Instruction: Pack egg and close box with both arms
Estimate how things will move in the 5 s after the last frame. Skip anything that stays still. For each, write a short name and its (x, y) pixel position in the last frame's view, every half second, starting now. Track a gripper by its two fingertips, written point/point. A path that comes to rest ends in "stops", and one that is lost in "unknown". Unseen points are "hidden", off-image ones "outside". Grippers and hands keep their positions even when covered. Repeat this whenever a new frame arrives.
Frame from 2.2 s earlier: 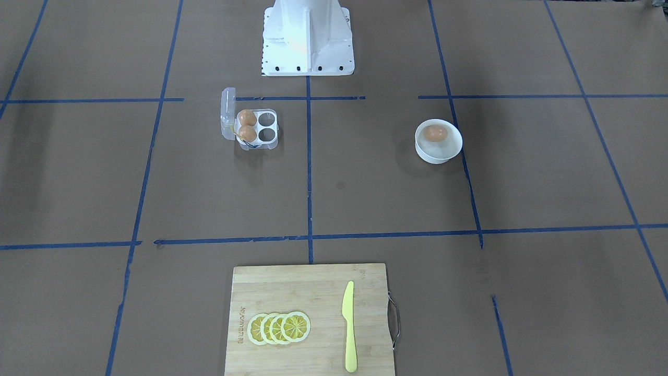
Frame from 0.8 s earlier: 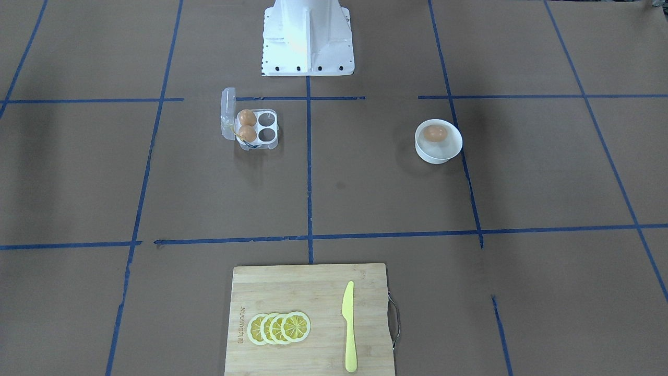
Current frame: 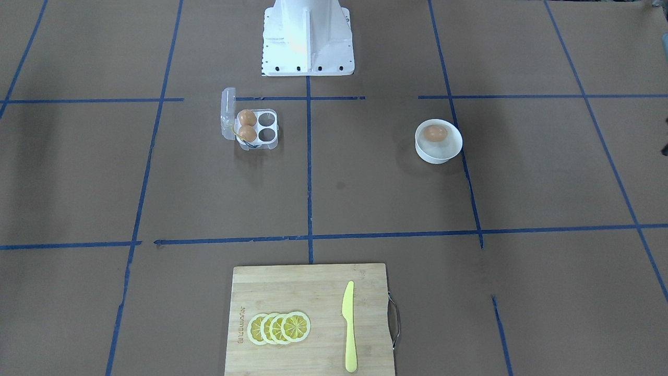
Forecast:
brown egg: (435, 134) (435, 134) (435, 134) (435, 134) (435, 134) (435, 134) (437, 135) (431, 136) (422, 136) (400, 133) (343, 122)
robot's left gripper: outside/(664, 153) (580, 171)/(541, 144) (490, 153)/(465, 132) (452, 140)/(434, 123) (445, 139)/(429, 124) (444, 142)/(428, 127) (444, 145)/(428, 130) (443, 146)/(430, 133) (430, 146)/(417, 133) (406, 143)/(393, 128) (348, 134)/(336, 115)

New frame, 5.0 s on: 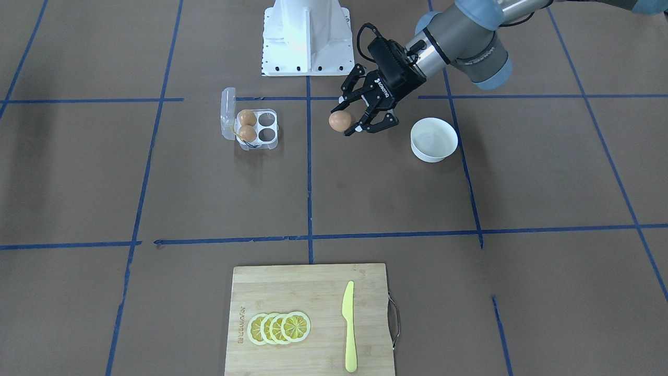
brown egg: (339, 121) (293, 121) (279, 125) (267, 129) stops
robot's left gripper: (345, 134)/(334, 115) (296, 133)/(287, 116) (265, 132)/(257, 118) (263, 129)/(253, 110) (265, 129)/(252, 101) (274, 139)/(259, 110) (362, 169)/(335, 139) (552, 201)/(501, 178) outside outside outside

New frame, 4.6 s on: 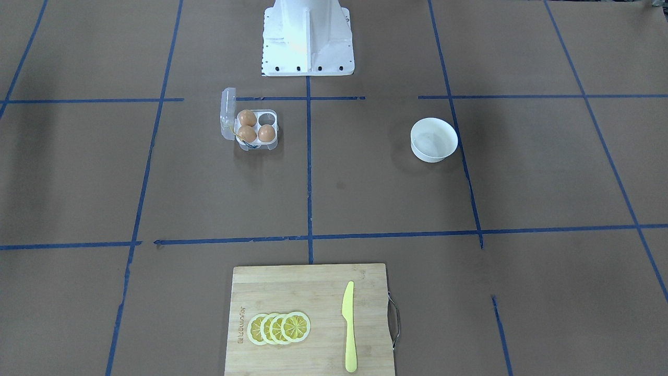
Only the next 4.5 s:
robot's right gripper: outside outside (78, 155)/(45, 162) (176, 148)/(163, 150) (246, 130)/(233, 132) (246, 128)/(232, 129) (174, 142)/(159, 143) (35, 158)/(30, 159) outside outside

